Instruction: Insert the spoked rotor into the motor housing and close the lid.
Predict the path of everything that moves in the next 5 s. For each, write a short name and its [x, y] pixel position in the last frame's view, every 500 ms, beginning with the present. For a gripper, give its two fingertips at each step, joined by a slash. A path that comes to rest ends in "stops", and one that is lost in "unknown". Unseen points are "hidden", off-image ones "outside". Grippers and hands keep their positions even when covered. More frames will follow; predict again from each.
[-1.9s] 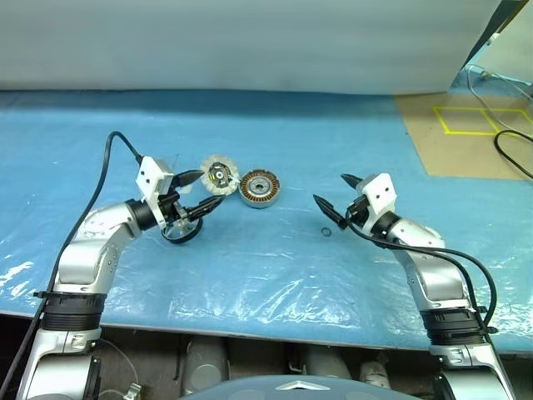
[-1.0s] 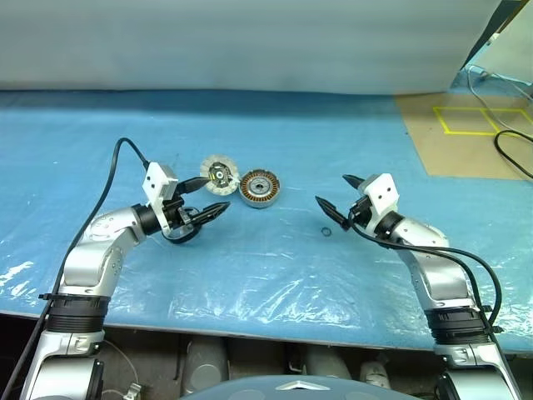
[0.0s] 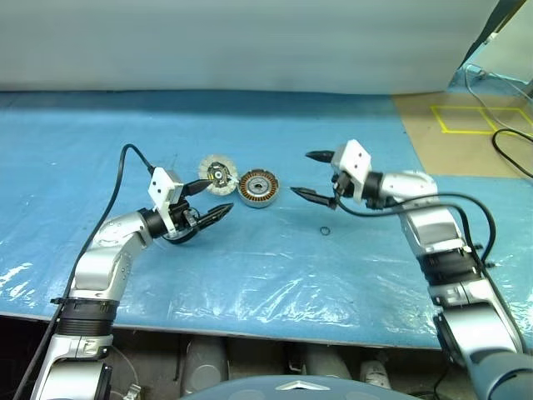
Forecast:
motor housing with copper coils: [260, 188] [257, 187] [254, 186] [253, 186] [254, 185] [254, 187] [270, 201] [272, 215] [258, 216] [253, 214] [251, 210]
round white motor lid: [220, 175] [216, 174] [213, 173] [213, 172] [215, 169] [215, 169] [231, 180] [236, 190] [224, 191] [231, 185] [242, 179]
small dark ring washer: [326, 232] [323, 229] [320, 227] [320, 227] [320, 227] [320, 227] [318, 226] [315, 226] [313, 227] [315, 228] [317, 230]
spoked rotor with black rim: [182, 225] [179, 225] [177, 224] [177, 224] [177, 224] [177, 224] [175, 225] stops
left gripper: [214, 181]/[234, 204] [212, 187]/[233, 209] [210, 192]/[232, 215] [211, 194]/[233, 218] [212, 195]/[235, 218] [213, 195]/[237, 218] [220, 196]/[242, 218] [222, 199]/[243, 223] [215, 201]/[237, 225] [213, 202]/[234, 226] [212, 203]/[232, 227]
right gripper: [305, 155]/[290, 188] [282, 167]/[276, 199] [259, 180]/[262, 210] [253, 180]/[258, 208] [254, 182]/[259, 204] [255, 185]/[259, 204] [272, 198]/[275, 218] [273, 212]/[276, 233] [256, 214]/[259, 235] [249, 212]/[254, 235] [244, 208]/[251, 235]

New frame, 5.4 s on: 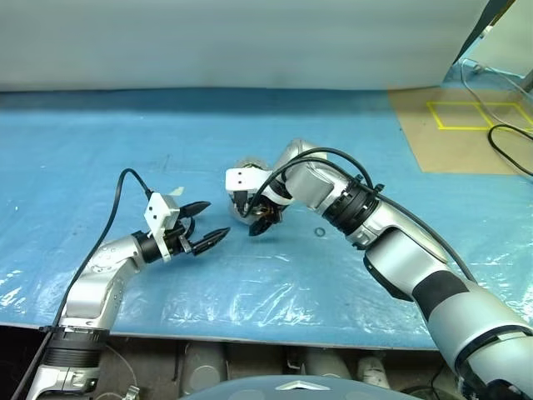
small dark ring washer: [320, 232] [318, 230] [321, 230] [321, 230] [321, 230] [321, 230] [320, 231] [321, 230] [338, 222] [356, 213] [379, 202]
left gripper: [211, 203]/[231, 227] [213, 203]/[233, 228] [213, 205]/[233, 230] [221, 199]/[238, 225] [228, 196]/[244, 223] stops
right gripper: [241, 205]/[249, 235] [244, 200]/[255, 230] [269, 193]/[279, 224] [313, 193]/[300, 219] [332, 211]/[311, 231] [326, 218]/[306, 236] [314, 219]/[301, 231] [310, 218]/[300, 225] [338, 217]/[324, 227] [367, 216]/[347, 229] [373, 218]/[353, 231]

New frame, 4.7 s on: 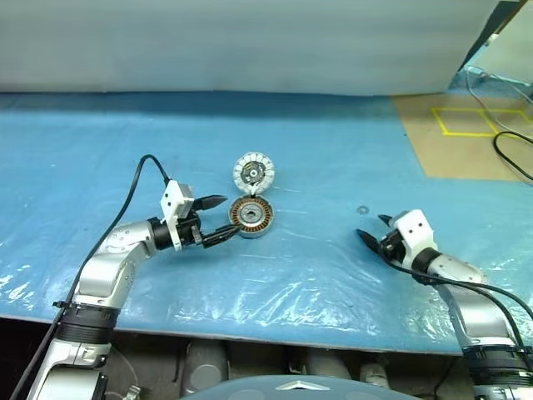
small dark ring washer: [363, 210] [384, 200] [384, 200] hidden hidden hidden [379, 201] [359, 204] [321, 187] [259, 193] [240, 209]
left gripper: [227, 198]/[243, 226] [231, 198]/[248, 226] [234, 203]/[251, 230] [236, 201]/[253, 229] [236, 202]/[254, 229] [236, 203]/[254, 230] [236, 203]/[254, 231] [237, 202]/[255, 230] [235, 203]/[251, 232] [216, 209]/[234, 235] [213, 211]/[233, 237]
right gripper: [378, 216]/[356, 230] [372, 216]/[352, 229] [377, 201]/[356, 213] [396, 187]/[373, 194] [392, 192]/[371, 196] [387, 197]/[369, 199] [380, 200]/[365, 201] [360, 202]/[351, 204] [323, 183]/[319, 189] [260, 191]/[257, 195] [240, 206]/[237, 211]

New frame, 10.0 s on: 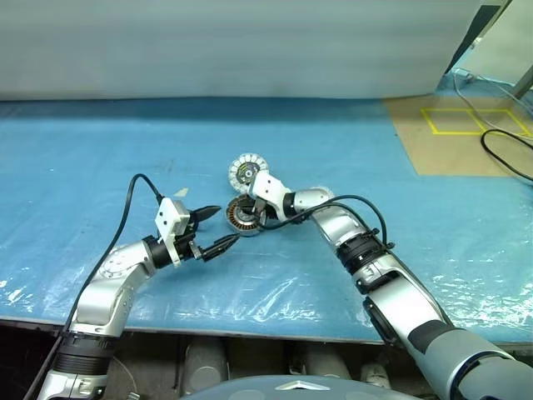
motor housing with copper coils: [248, 216] [245, 217] [248, 216] [251, 207] stops
small dark ring washer: [247, 212] [245, 212] hidden hidden [249, 202] hidden [249, 201] stops
left gripper: [222, 208]/[241, 234] [222, 207]/[241, 233] [222, 207]/[241, 233] [222, 207]/[242, 233] [222, 208]/[242, 233] [223, 208]/[242, 234] [223, 208]/[242, 234] [223, 206]/[242, 232] [223, 206]/[242, 232] [201, 203]/[222, 228] [167, 198]/[190, 221]
right gripper: [239, 203]/[238, 208] [230, 198]/[228, 201] [237, 215]/[236, 218] [240, 203]/[238, 206] [235, 192]/[233, 194] [236, 198]/[235, 202] [240, 194]/[239, 198] [237, 193]/[236, 196] [230, 173]/[228, 176] [258, 186]/[257, 189] [296, 195]/[295, 198]

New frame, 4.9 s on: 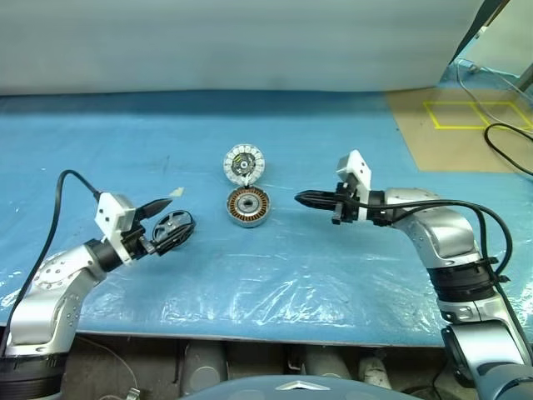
motor housing with copper coils: [248, 207] [252, 206] [255, 206] [258, 206] stops
round white motor lid: [245, 164] [249, 164] [252, 164] [256, 164] stops
small dark ring washer: [248, 203] [252, 203] [255, 202] [258, 202] stops
spoked rotor with black rim: [174, 229] [178, 226] [181, 225] [184, 224] stops
left gripper: [172, 200]/[195, 223] [146, 190]/[171, 214] [162, 173]/[170, 206] [182, 192]/[172, 224] [190, 204]/[172, 235] [194, 206]/[178, 237] [193, 201]/[181, 233] [195, 206]/[181, 237] [193, 208]/[179, 240] stops
right gripper: [297, 195]/[295, 198] [296, 196]/[294, 198] [297, 206]/[296, 208] [306, 220]/[305, 222] [311, 221]/[309, 225] [303, 225]/[301, 228] [290, 226]/[289, 230] [288, 226]/[286, 230] [290, 227]/[288, 231] stops

